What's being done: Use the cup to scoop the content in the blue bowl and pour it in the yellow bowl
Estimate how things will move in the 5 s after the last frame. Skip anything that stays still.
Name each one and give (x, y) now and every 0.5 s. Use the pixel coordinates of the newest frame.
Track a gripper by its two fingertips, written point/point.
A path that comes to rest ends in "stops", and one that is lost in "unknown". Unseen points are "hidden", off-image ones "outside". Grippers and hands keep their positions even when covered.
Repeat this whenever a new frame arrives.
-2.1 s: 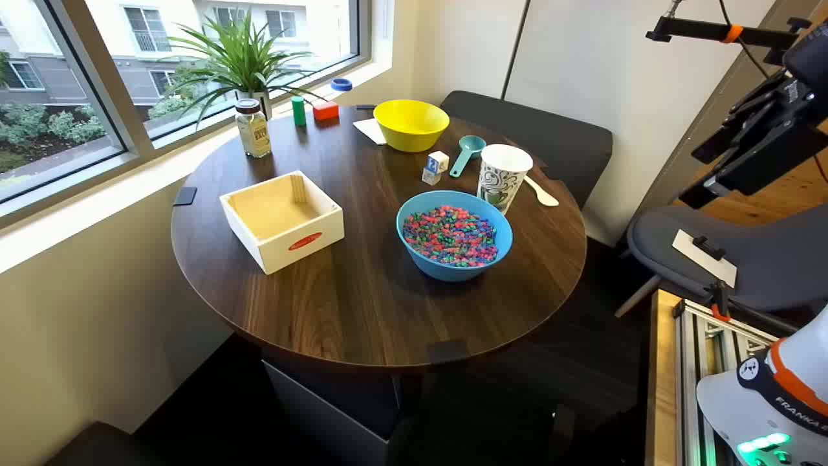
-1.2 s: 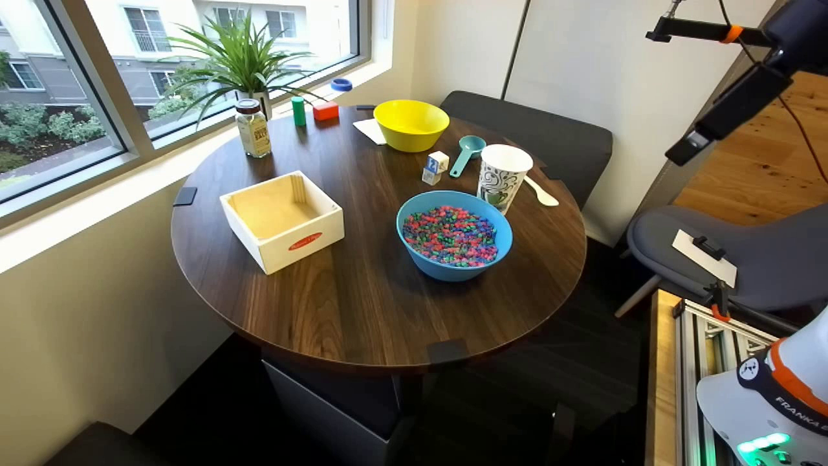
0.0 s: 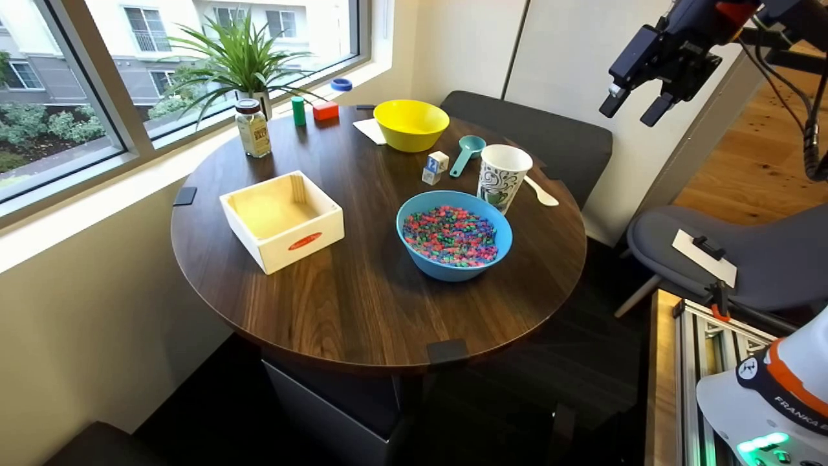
gripper: (644, 123)/(606, 116) (615, 133)/(576, 121) (588, 137)/(548, 124) (570, 142)/(529, 129) (553, 153)/(512, 140) (539, 165)/(498, 153) (535, 177)/(492, 167) (526, 187)/(483, 176) (519, 198)/(477, 187) (514, 204)/(472, 192) (513, 208)/(470, 196)

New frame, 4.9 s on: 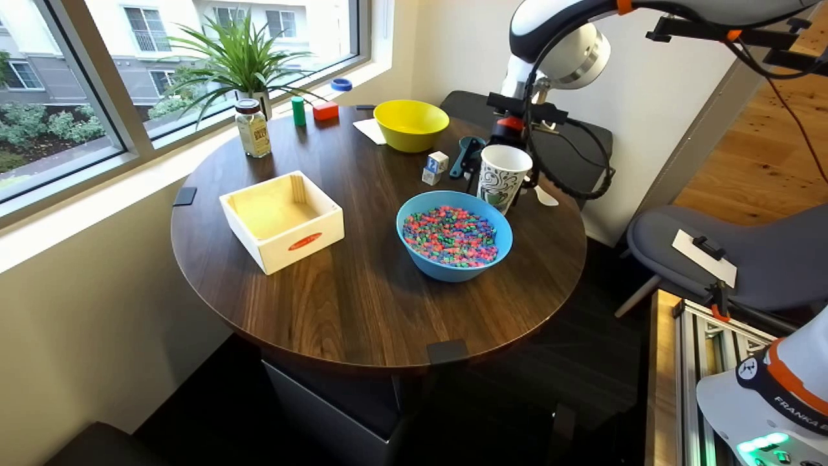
patterned white paper cup: (502, 177) (501, 177) (498, 176) (500, 168) (502, 161) (504, 155) (506, 149) (504, 146) (491, 152) (476, 161) (465, 176)
gripper: (513, 207)/(471, 195) (510, 210)/(473, 200) (505, 209)/(475, 201) (504, 200)/(474, 192) (521, 183)/(490, 180) (515, 164)/(484, 163) (510, 162)/(480, 161) (508, 158)/(479, 158) (495, 150)/(463, 155) (487, 145)/(455, 152) (481, 143)/(448, 152)

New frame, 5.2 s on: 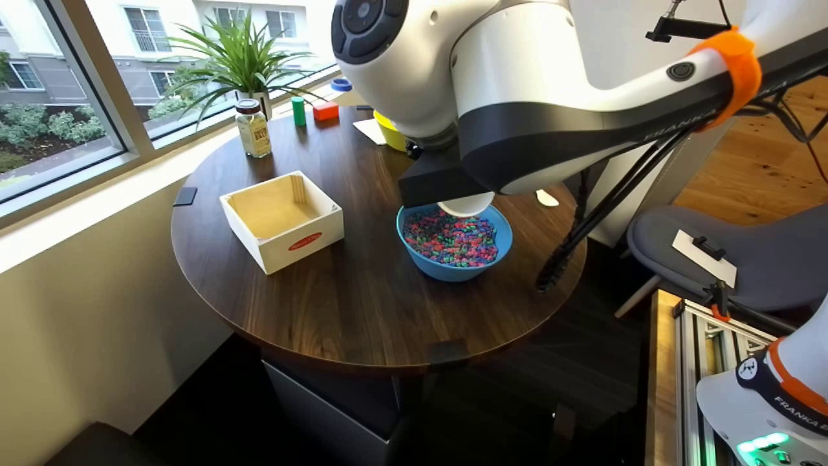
patterned white paper cup: (462, 183) (455, 196) (449, 211) (446, 216) (441, 219) (435, 221) (429, 223) (421, 224) (415, 223) stops
gripper: (483, 149)/(450, 157) (485, 150)/(451, 159) (479, 157)/(446, 166) (477, 159)/(445, 168) (474, 167)/(442, 177) (469, 170)/(437, 179) (461, 174)/(429, 182) (459, 177)/(427, 186) (456, 183)/(424, 192) (453, 185)/(420, 194) (438, 182)/(406, 192)

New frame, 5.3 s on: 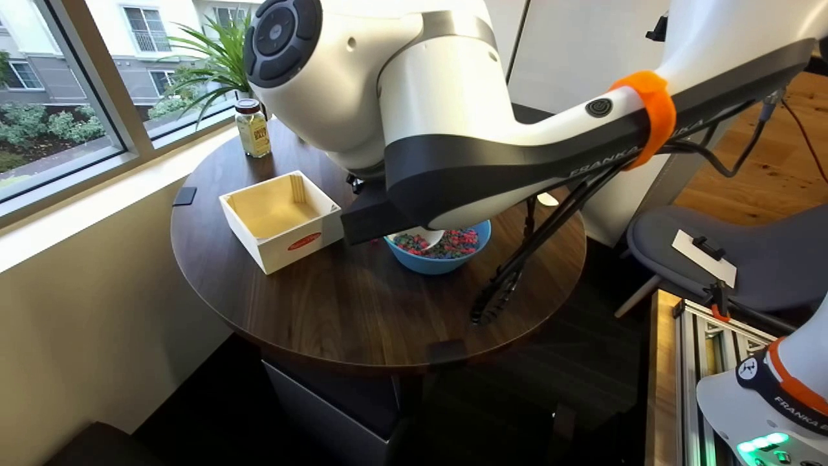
patterned white paper cup: (413, 219) (413, 216) (414, 212) (410, 200) (406, 188) (420, 159) (431, 142) (435, 125) (446, 85) (448, 67) (448, 52)
small cluster of colorful beads: (410, 242) (410, 241) (410, 237) (406, 223) (401, 210) (411, 183) (419, 169) (424, 153) (441, 107) (447, 84) (451, 65)
gripper: (433, 182)/(400, 192) (427, 181)/(394, 193) (425, 182)/(392, 193) (420, 178)/(386, 188) (415, 163)/(379, 170) (423, 151)/(386, 153) (437, 143)/(400, 142) (442, 131)/(406, 129) (462, 85)/(429, 80) (474, 55)/(444, 49) (475, 38)/(446, 32)

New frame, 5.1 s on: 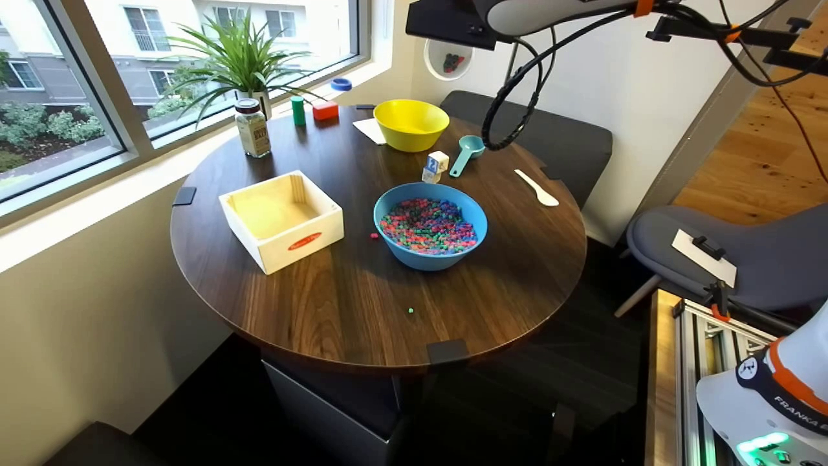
patterned white paper cup: (448, 50) (444, 48) (440, 46) (435, 45) (431, 45) (431, 44) (431, 41) (433, 39) (438, 43) (451, 61) (463, 79)
small cluster of colorful beads: (452, 62) (449, 60) (447, 58) (432, 70) (412, 115) (406, 129) stops
gripper: (475, 38)/(446, 33) (477, 33)/(449, 27) (475, 30)/(450, 22) (461, 23)/(436, 16) (455, 21)/(429, 15) (453, 12)/(427, 7) (451, 2)/outside (460, 7)/outside (469, 25)/(442, 18) (474, 58)/(447, 53) (482, 94)/(454, 93)

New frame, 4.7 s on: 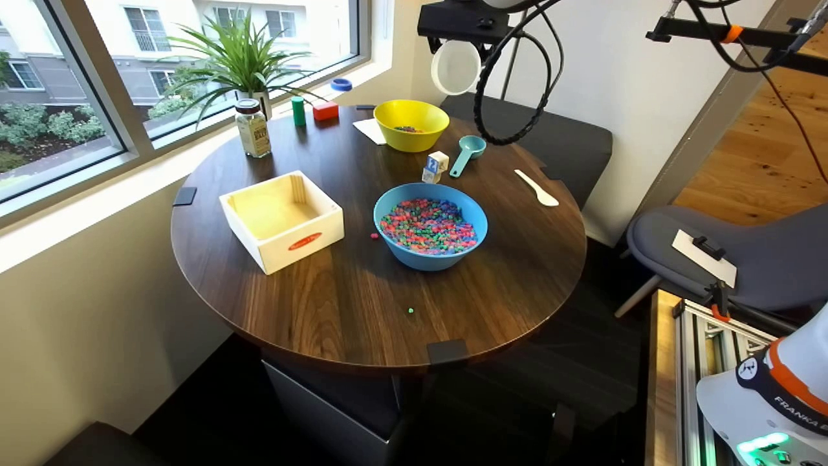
patterned white paper cup: (455, 67) (466, 82) (469, 96) (471, 111) (501, 128) (507, 151) (503, 172) (501, 178) stops
gripper: (477, 71)/(450, 68) (485, 97)/(456, 96) (484, 99)/(455, 99) (480, 133)/(450, 131) (513, 154)/(481, 156) (521, 175)/(490, 179) (514, 192)/(485, 196) (510, 197)/(481, 201) (518, 194)/(475, 200) (528, 181)/(486, 188) (539, 152)/(497, 161)

